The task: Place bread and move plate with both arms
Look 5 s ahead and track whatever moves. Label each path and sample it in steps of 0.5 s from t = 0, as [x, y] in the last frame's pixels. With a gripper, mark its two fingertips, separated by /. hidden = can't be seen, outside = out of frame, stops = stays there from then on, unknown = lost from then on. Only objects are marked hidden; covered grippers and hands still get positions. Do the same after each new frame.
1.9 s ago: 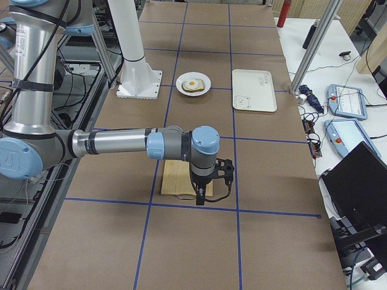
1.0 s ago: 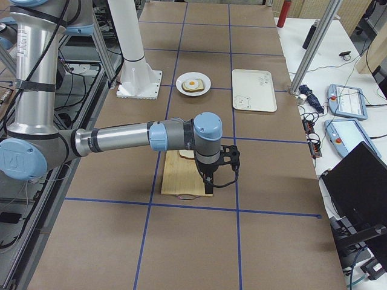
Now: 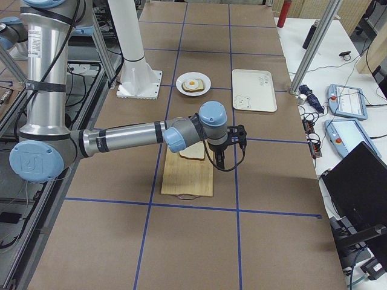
plain bread slice: [192, 151] [192, 151] [192, 151] [192, 151] [192, 151] [192, 151] [192, 151] [193, 148] [193, 146] [195, 130] [198, 110]
robot's right gripper: [220, 148]/[221, 166] [210, 144]/[208, 160] [203, 145]/[200, 158] [198, 151]/[196, 161] [196, 152]/[195, 160] [196, 154]/[195, 161] [195, 157]/[195, 159] [195, 157]/[195, 158] [194, 153]/[194, 154] [196, 141]/[196, 141] [209, 116]/[209, 116]

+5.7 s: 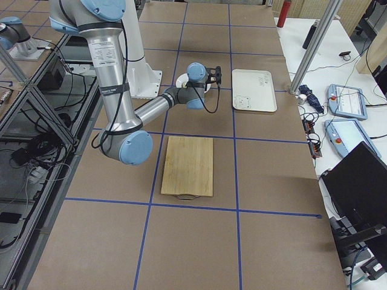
plain bread slice: [201, 82] [195, 79] [192, 79] stops
robot's left gripper: outside outside outside outside outside outside outside outside outside outside [226, 4]/[222, 5]
robot's right gripper: [206, 82]/[206, 83] [198, 76]/[198, 76] [196, 82]/[196, 82] [195, 85]/[195, 86] [205, 83]/[207, 92] [229, 101]/[231, 116] [235, 138]/[240, 152] [216, 181]/[221, 200] [198, 196]/[202, 217] [197, 195]/[201, 216] [198, 192]/[202, 213]

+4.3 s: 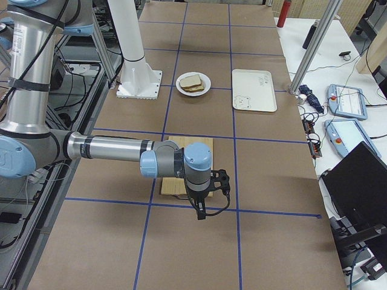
robot's left gripper: outside outside [224, 15]/[220, 15] [213, 43]/[211, 43] [196, 61]/[197, 58] [193, 71]/[193, 68] [192, 73]/[192, 71] [191, 75]/[192, 74] stops

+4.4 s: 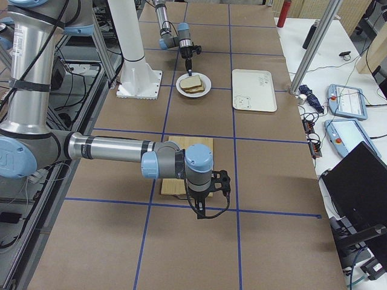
plain bread slice: [190, 82] [193, 80] [196, 78] [204, 77] [229, 77] [254, 77] [254, 80] [254, 82] stops
white round plate: [193, 85] [196, 83] [199, 81] [206, 80] [231, 80] [255, 80] [255, 82] [255, 84] stops
bread slice with fried egg: [193, 87] [196, 85] [199, 83] [207, 82] [231, 82] [255, 82] [255, 84] [255, 86] stops
robot's left gripper: [190, 78]/[191, 77] [190, 77]/[190, 76] [190, 74]/[190, 74] [199, 72]/[199, 72] [223, 73]/[223, 73] [242, 75]/[243, 75] [244, 80]/[245, 79] [235, 77]/[241, 74] [224, 66]/[229, 63] [219, 51]/[219, 56] [226, 33]/[221, 44]

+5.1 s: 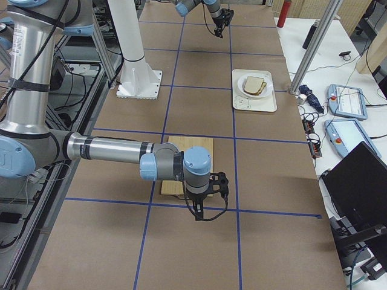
robot's left gripper: [228, 27]/[222, 38] [231, 6]/[225, 15] outside/[218, 6] outside/[208, 3] outside stops

